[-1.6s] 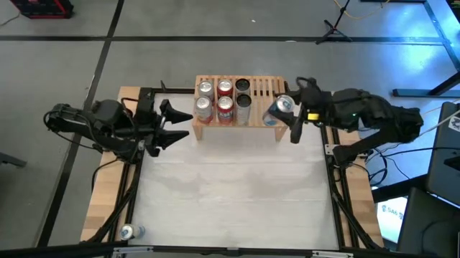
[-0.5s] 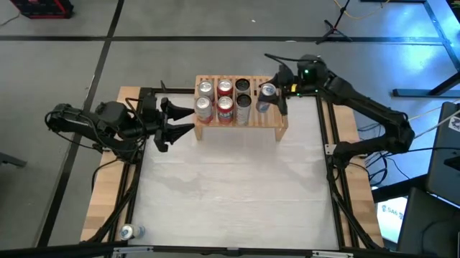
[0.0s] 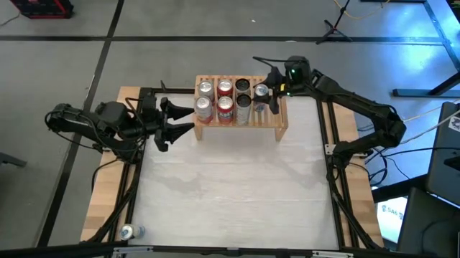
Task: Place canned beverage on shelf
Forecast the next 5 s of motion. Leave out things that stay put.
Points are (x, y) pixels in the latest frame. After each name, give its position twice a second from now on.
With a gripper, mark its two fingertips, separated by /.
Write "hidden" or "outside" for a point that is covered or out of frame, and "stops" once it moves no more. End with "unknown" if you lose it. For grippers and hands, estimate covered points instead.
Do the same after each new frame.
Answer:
robot's left gripper: (195, 110)/(195, 123) (195, 110)/(195, 124) (195, 110)/(195, 124) (195, 112)/(194, 126) (198, 136)/(199, 147) (190, 155)/(189, 170) (154, 195)/(153, 212) (124, 221)/(119, 241) (130, 226)/(125, 245) (127, 223)/(124, 242) (127, 226)/(122, 245)
robot's right gripper: (252, 98)/(253, 89) (251, 98)/(252, 88) (250, 97)/(252, 84) (253, 83)/(255, 69) (263, 117)/(258, 100) (255, 146)/(252, 128) (242, 171)/(242, 154) (233, 182)/(234, 165) (233, 182)/(233, 164) (233, 182)/(233, 165) (234, 186)/(234, 168)

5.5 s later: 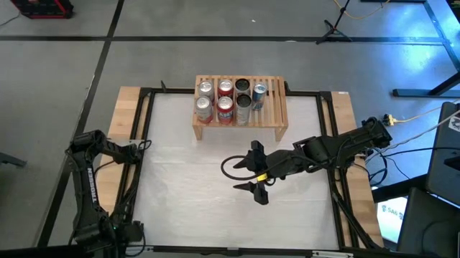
robot's left gripper: (129, 226)/(125, 245) (126, 226)/(123, 245) (129, 224)/(126, 243) (128, 231)/(124, 250) (127, 233)/(122, 253) (128, 231)/(123, 251) (127, 232)/(122, 251) (129, 232)/(125, 251) (130, 232)/(126, 250) (142, 230)/(140, 244) (190, 201)/(191, 214)
robot's right gripper: (234, 186)/(234, 168) (234, 186)/(234, 168) (234, 186)/(234, 168) (233, 185)/(234, 168) (233, 185)/(234, 168) (233, 185)/(234, 168) (233, 185)/(234, 168) (234, 186)/(234, 168) (234, 186)/(234, 168) (248, 192)/(247, 174) (278, 207)/(276, 188)

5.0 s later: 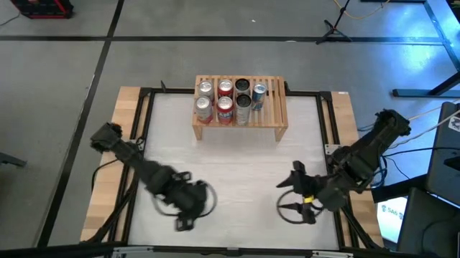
blue and silver can: hidden hidden hidden hidden hidden (244, 199) (243, 197) (242, 194) (250, 169) (260, 138) (266, 119)
robot's left gripper: (190, 201)/(191, 214) (232, 194)/(235, 206) (237, 191)/(240, 202) (241, 192)/(244, 206) (234, 189)/(237, 207) (220, 200)/(220, 217) (198, 202)/(200, 219) (197, 202)/(198, 220) (191, 194)/(190, 213) (186, 177)/(185, 197) (191, 169)/(191, 188)
robot's right gripper: (278, 207)/(276, 188) (292, 207)/(290, 191) (287, 204)/(286, 188) (286, 204)/(285, 189) (284, 206)/(283, 190) (259, 210)/(260, 195) (242, 206)/(245, 192) (234, 200)/(237, 186) (238, 188)/(240, 177) (257, 142)/(258, 131) (259, 122)/(259, 112)

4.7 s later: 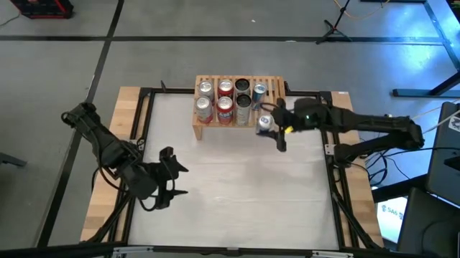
blue and silver can: (264, 126) (267, 114) (261, 113) stops
robot's left gripper: (188, 173)/(187, 192) (192, 166)/(193, 185) (194, 162)/(195, 181) (194, 162)/(195, 181) (194, 162)/(195, 181) (194, 161)/(195, 180) (194, 161)/(195, 180) (194, 161)/(196, 180) (201, 145)/(202, 165) (193, 134)/(191, 151) (185, 128)/(183, 145)
robot's right gripper: (257, 134)/(257, 123) (259, 121)/(259, 111) (255, 118)/(256, 109) (253, 118)/(254, 109) (252, 117)/(254, 105) (254, 112)/(256, 100) (255, 107)/(258, 95) (259, 92)/(262, 79) (267, 120)/(267, 111) (279, 136)/(279, 136) (294, 136)/(294, 136)

